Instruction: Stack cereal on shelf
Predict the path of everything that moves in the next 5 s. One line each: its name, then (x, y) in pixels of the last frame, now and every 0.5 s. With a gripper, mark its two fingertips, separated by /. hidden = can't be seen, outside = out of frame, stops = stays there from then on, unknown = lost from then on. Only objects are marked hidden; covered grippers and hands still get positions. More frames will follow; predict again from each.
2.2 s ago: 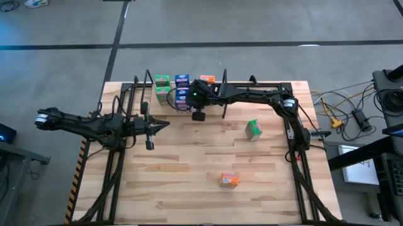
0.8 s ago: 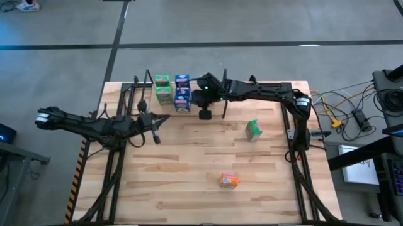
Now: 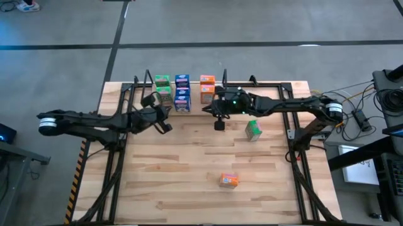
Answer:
green cereal box: (253, 130) (253, 130) (253, 130) (253, 130) (253, 130) (253, 130) (253, 130) (253, 130) (244, 123) (205, 116) (190, 119)
robot's left gripper: (172, 107)/(172, 107) (173, 105)/(173, 105) (175, 105)/(175, 105) (174, 107)/(174, 107) (174, 117)/(174, 117) (174, 116)/(174, 116) (174, 116)/(174, 116) (174, 116)/(174, 116) (166, 104)/(166, 104) (158, 103)/(158, 103) (156, 102)/(156, 102)
robot's right gripper: (201, 110)/(201, 109) (204, 113)/(204, 113) (204, 114)/(204, 113) (208, 116)/(208, 116) (230, 130)/(230, 130) (254, 130)/(256, 129) (248, 127)/(256, 121) (249, 130)/(256, 125) (243, 125)/(246, 122) (208, 114)/(210, 110) (187, 114)/(188, 109)

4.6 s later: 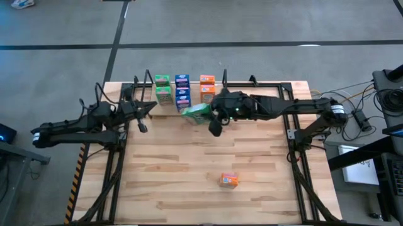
green cereal box: (196, 114) (189, 121) (182, 127) (183, 127) (183, 127) (184, 126) (185, 124) (182, 121) (177, 118) stops
robot's left gripper: (157, 102)/(157, 102) (158, 104)/(158, 104) (170, 118)/(170, 125) (176, 118)/(176, 132) (181, 119)/(182, 131) (182, 121)/(182, 129) (182, 121)/(182, 128) (177, 116)/(177, 124) (171, 113)/(171, 121) (172, 112)/(173, 120) (173, 110)/(173, 118)
robot's right gripper: (202, 114)/(203, 109) (185, 118)/(186, 113) (186, 127)/(187, 122) (187, 127)/(188, 122) (187, 127)/(188, 123) (187, 128)/(188, 122) (188, 128)/(188, 119) (198, 124)/(198, 113) (195, 129)/(195, 119) (186, 128)/(187, 118) (184, 125)/(185, 116)

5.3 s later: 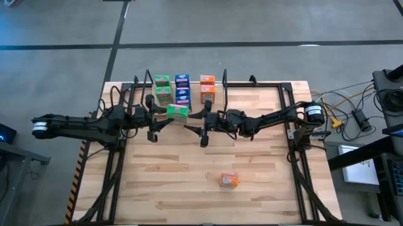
green cereal box: (177, 114) (176, 118) (179, 125) (183, 131) stops
robot's left gripper: (173, 110)/(173, 118) (173, 112)/(174, 124) (167, 112)/(167, 126) (176, 118)/(175, 132) (179, 121)/(179, 135) (179, 125)/(179, 137) stops
robot's right gripper: (184, 125)/(185, 117) (185, 127)/(185, 119) (190, 135)/(191, 127) (193, 137)/(193, 130) stops

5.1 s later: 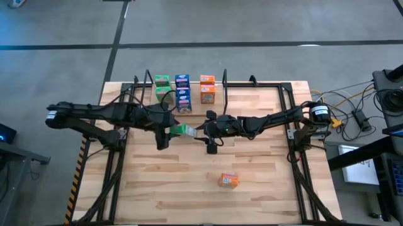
green cereal box: (183, 131) (183, 131) (183, 131) (175, 128) (167, 125) (162, 116) (161, 107) (163, 104) stops
robot's left gripper: (179, 124)/(180, 135) (179, 125)/(179, 136) (179, 126)/(179, 134) (179, 127)/(179, 134) (173, 125)/(173, 132) (159, 115)/(159, 121) (160, 105)/(160, 112) (161, 98)/(161, 105) (163, 102)/(163, 107) (165, 101)/(164, 107) (164, 98)/(164, 106)
robot's right gripper: (194, 138)/(194, 130) (194, 138)/(194, 130) (194, 138)/(194, 130) (193, 138)/(193, 129) (193, 140)/(193, 128) (194, 139)/(193, 126) (201, 138)/(200, 125) (212, 135)/(212, 122) stops

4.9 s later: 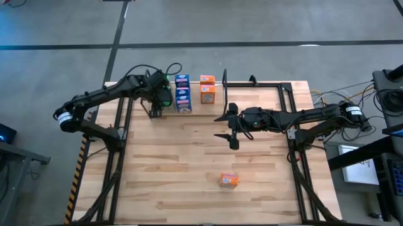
robot's left gripper: (164, 98)/(164, 106) (160, 93)/(160, 101) (169, 105)/(170, 113) (181, 130)/(180, 138) (180, 131)/(180, 139) (181, 128)/(181, 136) (185, 128)/(186, 136) (189, 128)/(190, 136) (187, 121)/(189, 129) (181, 106)/(183, 111) (164, 89)/(164, 89)
robot's right gripper: (213, 135)/(213, 122) (213, 135)/(213, 122) (212, 133)/(212, 120) (210, 125)/(211, 114) (211, 118)/(211, 112) (211, 115)/(211, 115) (212, 116)/(212, 116) stops

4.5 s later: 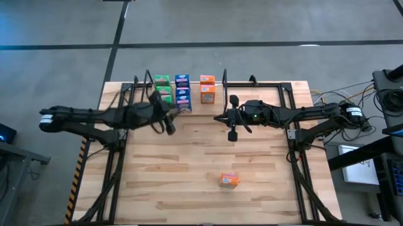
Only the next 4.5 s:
robot's left gripper: (181, 106)/(183, 111) (164, 89)/(164, 89) (164, 94)/(164, 94) (165, 100)/(165, 100) (164, 101)/(164, 101) (163, 100)/(163, 100) (168, 99)/(168, 99) (167, 99)/(167, 99) (167, 98)/(167, 98) (166, 90)/(166, 90)

